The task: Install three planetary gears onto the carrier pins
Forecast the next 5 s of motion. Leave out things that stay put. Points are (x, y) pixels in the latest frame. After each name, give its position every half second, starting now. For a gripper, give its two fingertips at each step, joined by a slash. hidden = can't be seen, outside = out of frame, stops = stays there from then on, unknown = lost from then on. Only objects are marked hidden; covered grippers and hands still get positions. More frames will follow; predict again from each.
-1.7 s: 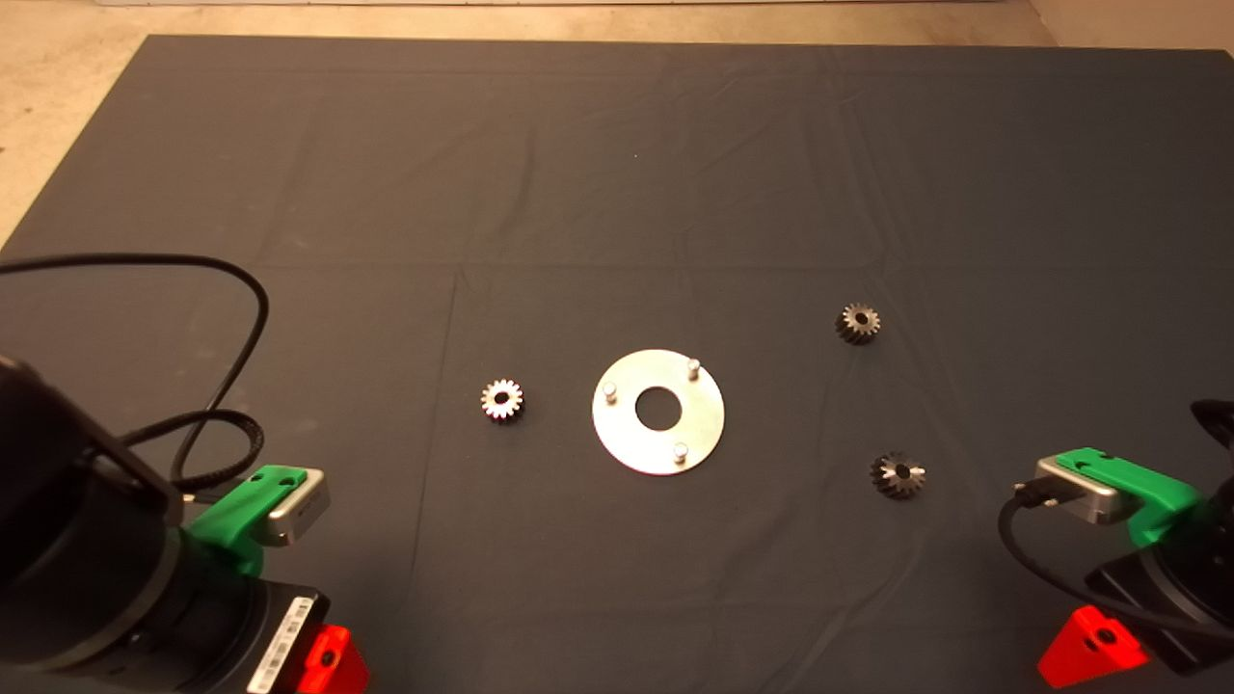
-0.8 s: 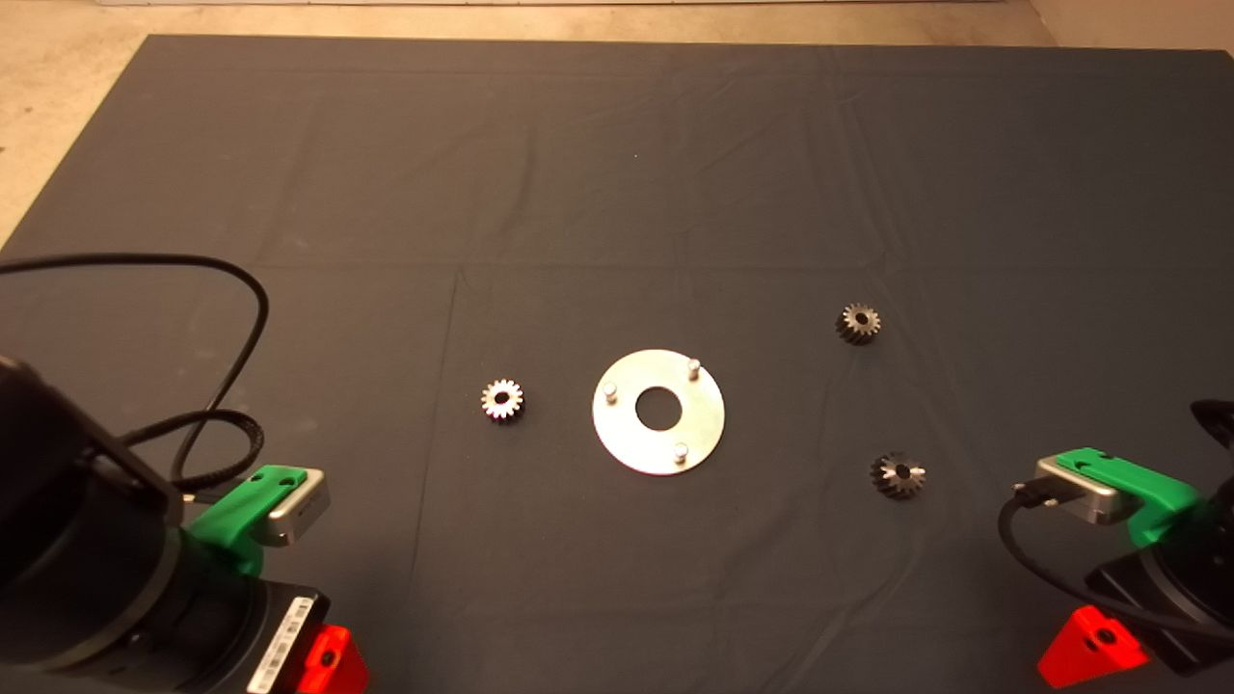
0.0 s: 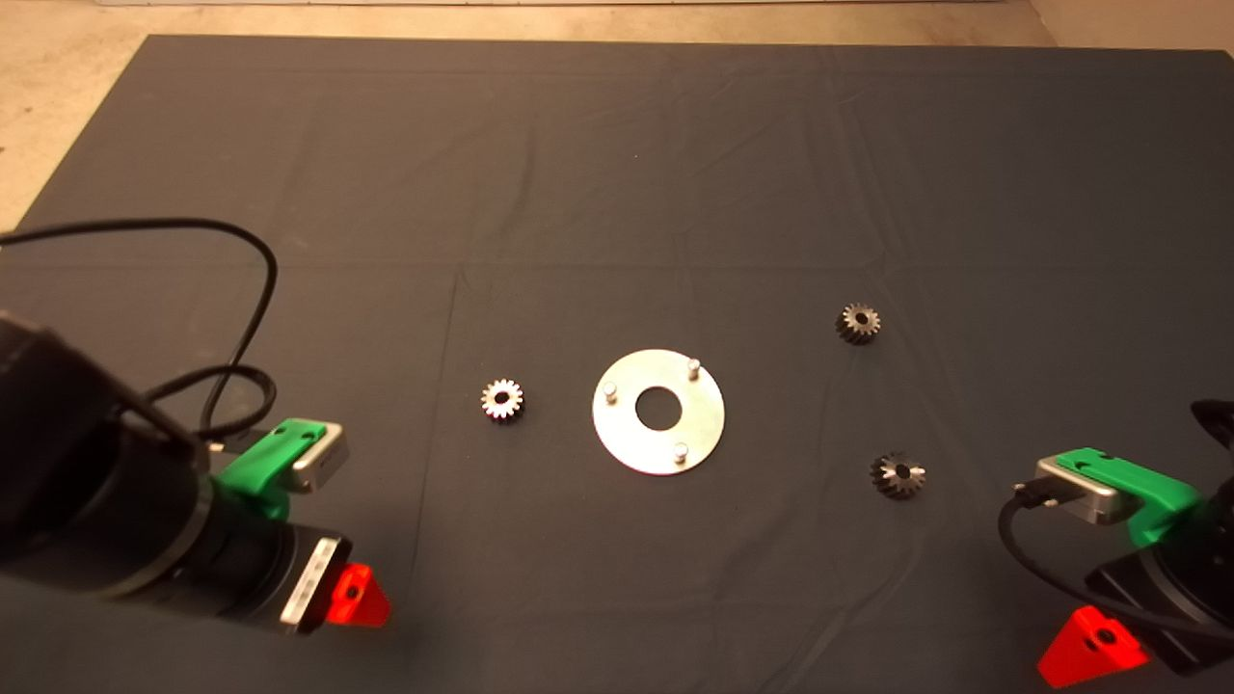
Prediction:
robot's left gripper: (246, 603)/(369, 621) (371, 499)/(476, 516) (437, 445)/(533, 453) (430, 423)/(522, 428) (444, 403)/(530, 401) (451, 414)/(536, 410) (472, 407)/(554, 404) (472, 406)/(545, 404) (476, 406)/(541, 404) (478, 414)/(541, 412) (481, 416)/(536, 415)

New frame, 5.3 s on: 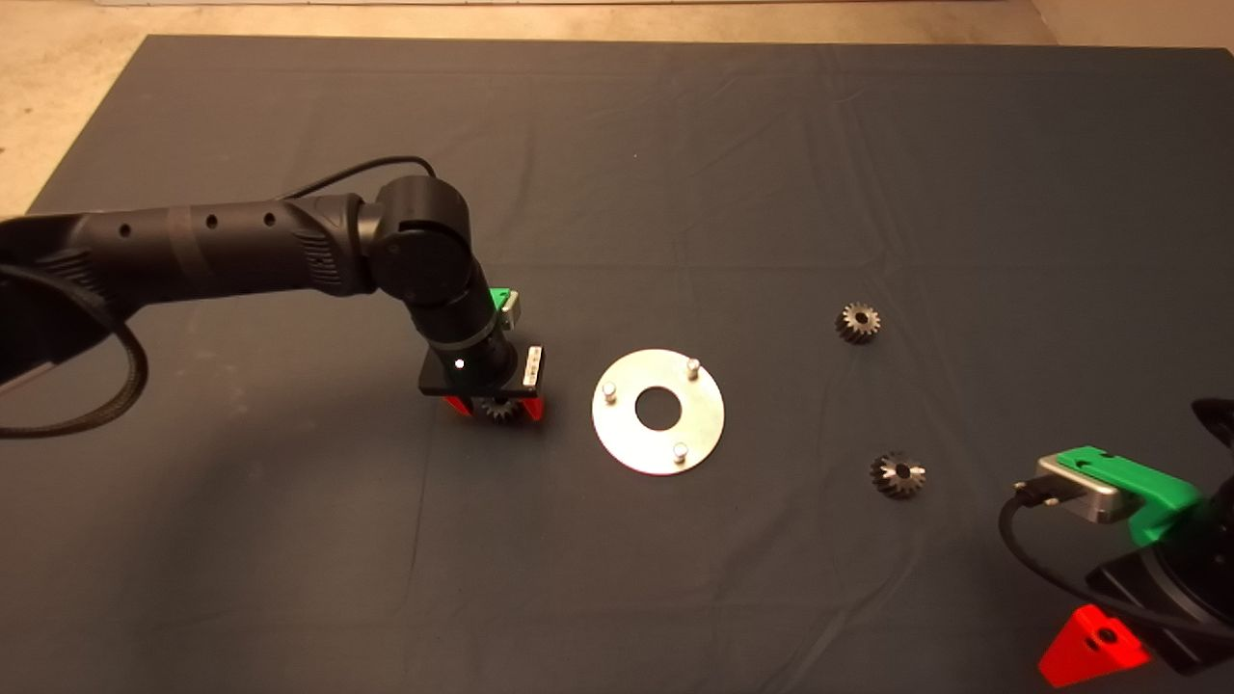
small steel gear: (501, 401) (501, 401) (501, 401) (501, 401) (501, 401) (498, 403) (503, 400) (543, 384) (583, 385) (592, 382) (603, 375)
robot's left gripper: (478, 415)/(533, 414) (478, 412)/(533, 411) (485, 410)/(534, 409) (490, 409)/(529, 408) (492, 409)/(524, 408) (492, 409)/(521, 409) (492, 410)/(522, 412) (527, 385)/(558, 389) (571, 389)/(602, 396) (592, 384)/(622, 390) (595, 377)/(627, 379)

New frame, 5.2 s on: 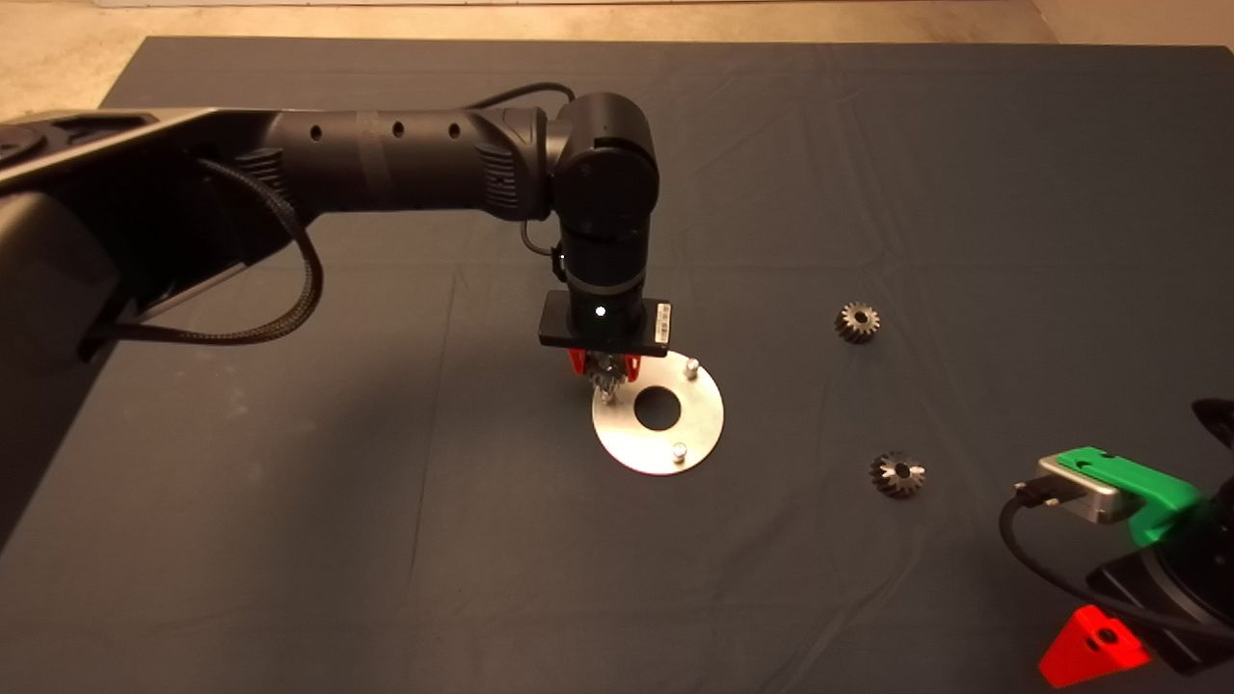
small steel gear: (607, 372) (607, 372) (605, 372) (605, 378) (604, 383) (605, 384) (609, 395) stops
robot's left gripper: (595, 376)/(625, 377) (594, 378)/(625, 380) (593, 379)/(624, 380) (593, 384)/(624, 385) (592, 391)/(623, 391) (592, 391)/(623, 391) (599, 401)/(630, 401) stops

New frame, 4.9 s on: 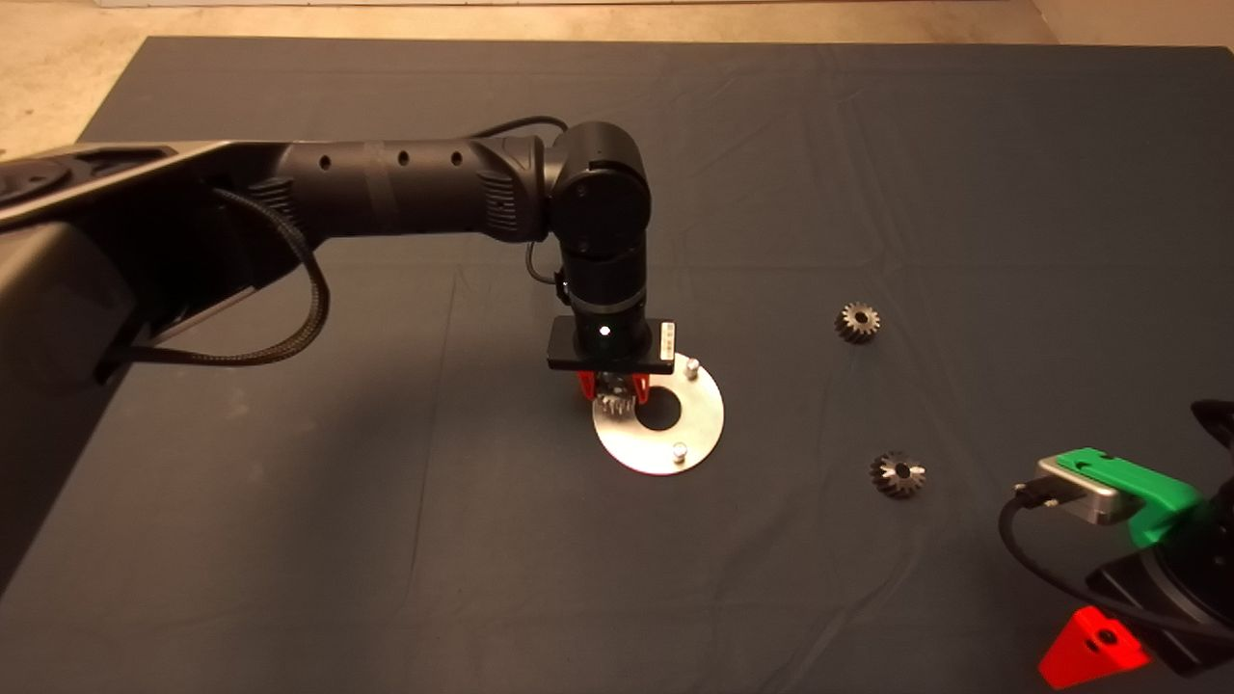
robot's left gripper: (605, 397)/(635, 397) (602, 397)/(632, 397) (595, 396)/(625, 396) (595, 396)/(625, 396) (597, 393)/(627, 394) (603, 395)/(633, 396) (604, 395)/(634, 396) (601, 395)/(637, 396) (583, 364)/(631, 367) (503, 389)/(568, 397) (294, 530)/(387, 540)
robot's right gripper: (1062, 680)/(1167, 641) (1062, 680)/(1167, 641) (1062, 680)/(1167, 641) (1062, 680)/(1167, 641) (1062, 680)/(1167, 641) (1062, 680)/(1167, 641) (1062, 680)/(1167, 641) (1062, 680)/(1167, 641) (1062, 680)/(1167, 641) (1064, 680)/(1158, 631) (960, 504)/(1018, 459)

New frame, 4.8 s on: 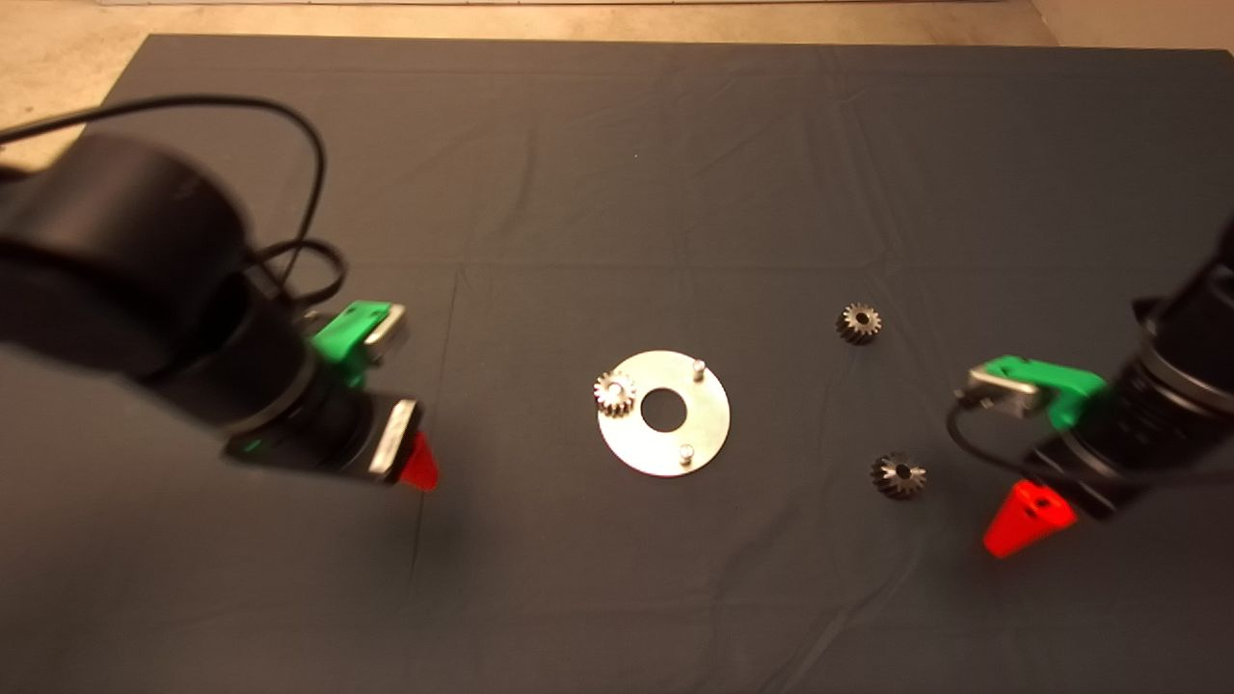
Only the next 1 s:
robot's left gripper: (364, 455)/(445, 460) (221, 605)/(331, 617) (193, 622)/(309, 627)
robot's right gripper: (1019, 581)/(1090, 532) (907, 454)/(941, 401) (884, 387)/(897, 323)

